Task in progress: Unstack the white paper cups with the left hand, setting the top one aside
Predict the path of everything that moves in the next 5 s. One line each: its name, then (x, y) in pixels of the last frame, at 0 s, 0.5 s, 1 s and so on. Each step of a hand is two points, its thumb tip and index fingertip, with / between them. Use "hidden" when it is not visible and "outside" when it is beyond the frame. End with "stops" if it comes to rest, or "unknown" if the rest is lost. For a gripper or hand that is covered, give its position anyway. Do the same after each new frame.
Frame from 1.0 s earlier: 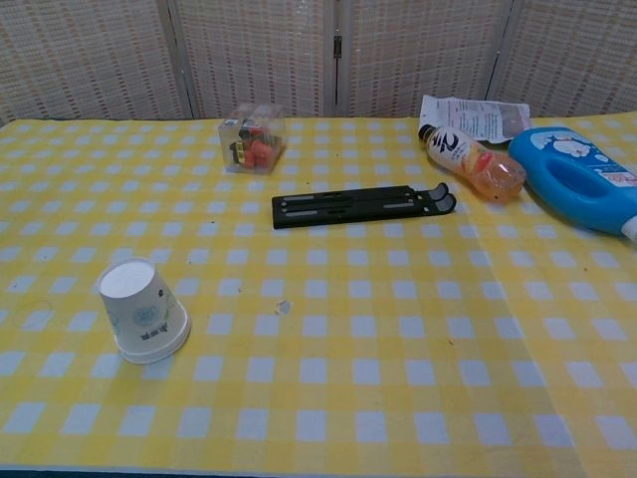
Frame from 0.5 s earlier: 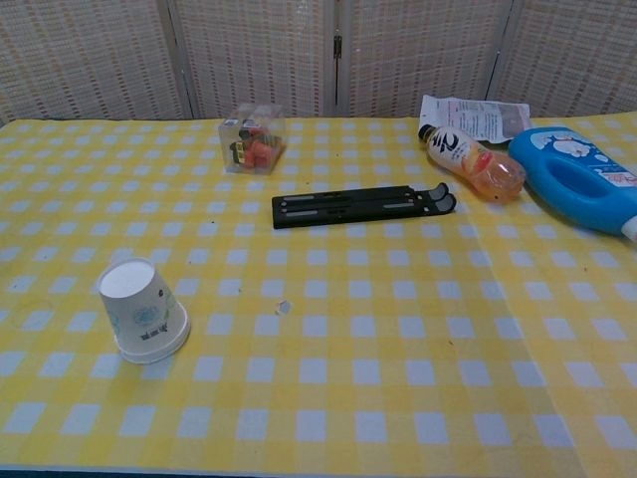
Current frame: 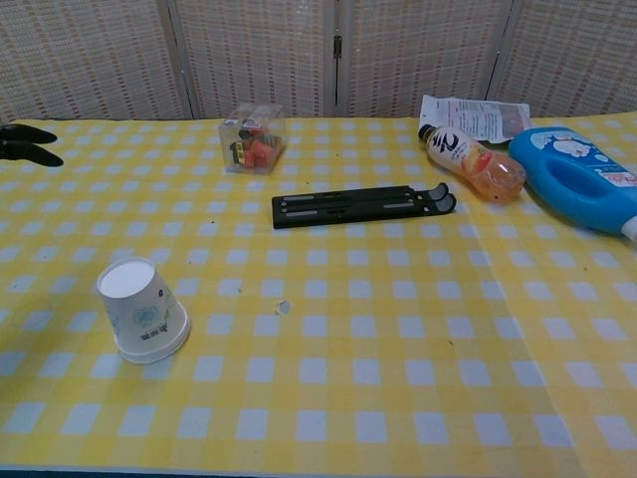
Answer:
white paper cup with floral print: (141, 308) (141, 308) (141, 308) (141, 308) (142, 307) (143, 304) (135, 289) (107, 247) (53, 232) (35, 279) (60, 304)
black and silver robot hand: (0, 239)/(63, 163) (82, 301)/(165, 237) (99, 301)/(178, 250) (104, 301)/(174, 257) (108, 298)/(170, 261) (108, 294)/(162, 263) (97, 278)/(152, 247) (62, 236)/(122, 200) (6, 221)/(64, 183) (4, 272)/(46, 235) (23, 298)/(75, 262)

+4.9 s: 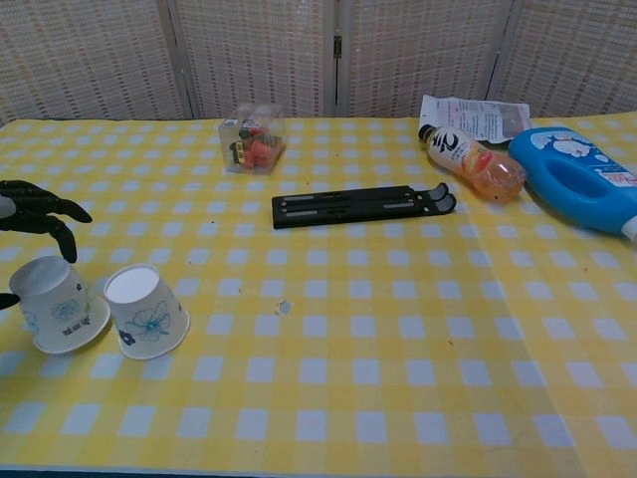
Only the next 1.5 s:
white paper cup with floral print: (58, 305) (69, 303) (71, 310) (71, 310)
black and silver robot hand: (20, 298)/(73, 262) (34, 297)/(85, 262) (28, 301)/(102, 238) (0, 184)/(16, 105)

